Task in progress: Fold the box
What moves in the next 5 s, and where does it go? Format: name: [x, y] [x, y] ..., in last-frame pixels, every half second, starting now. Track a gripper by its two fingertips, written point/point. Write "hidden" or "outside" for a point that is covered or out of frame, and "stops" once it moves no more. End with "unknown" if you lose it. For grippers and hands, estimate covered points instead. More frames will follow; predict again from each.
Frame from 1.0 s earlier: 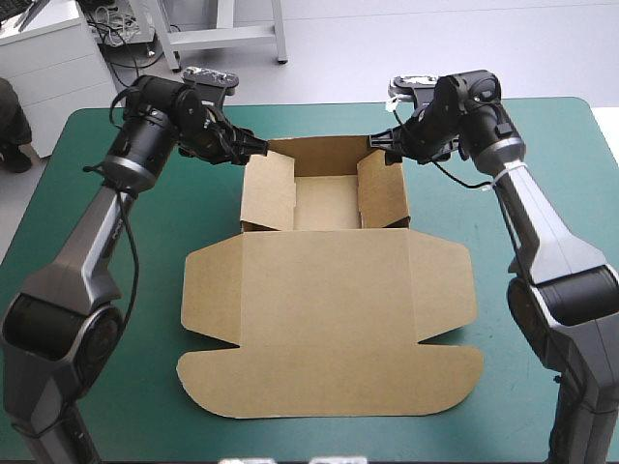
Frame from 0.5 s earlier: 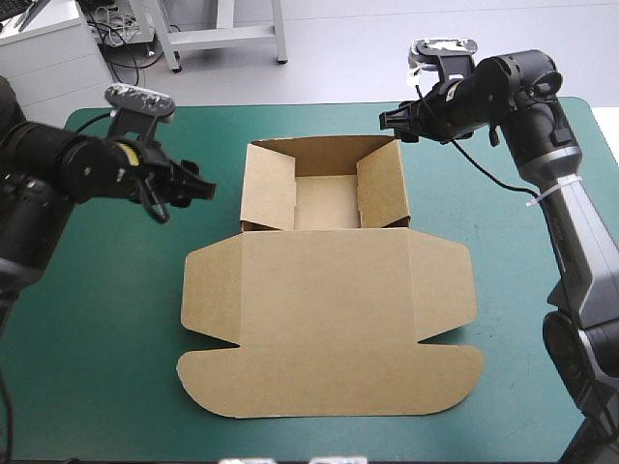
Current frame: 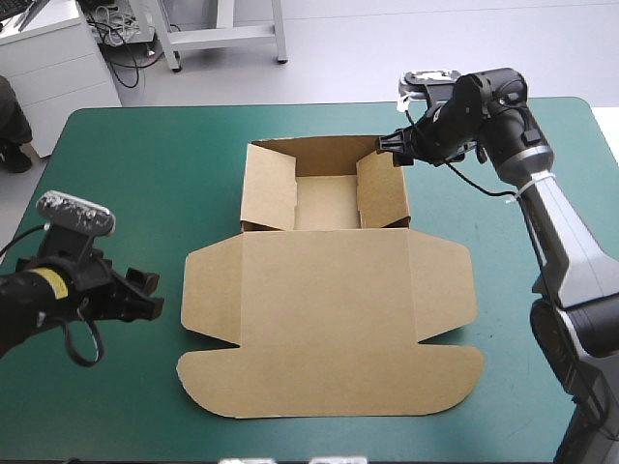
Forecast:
brown cardboard box: [329, 284] [329, 284] [331, 284] [388, 272] [444, 260] [496, 249] stops
left gripper: [114, 264]/[158, 276] [93, 326]/[140, 340] [85, 339]/[133, 356] [85, 339]/[133, 356] [86, 339]/[133, 356] [86, 339]/[133, 356] [84, 338]/[131, 355] [75, 336]/[124, 352] [61, 328]/[113, 342] [59, 316]/[111, 331] [81, 331]/[130, 342]
right gripper: [398, 164]/[416, 160] [385, 187]/[410, 182] [391, 204]/[410, 200] [458, 198]/[474, 196] [525, 192]/[538, 192] [585, 186]/[597, 187] [572, 175]/[597, 175] [549, 153]/[579, 150] [499, 149]/[523, 141] [446, 181]/[470, 173] [482, 253]/[508, 241]

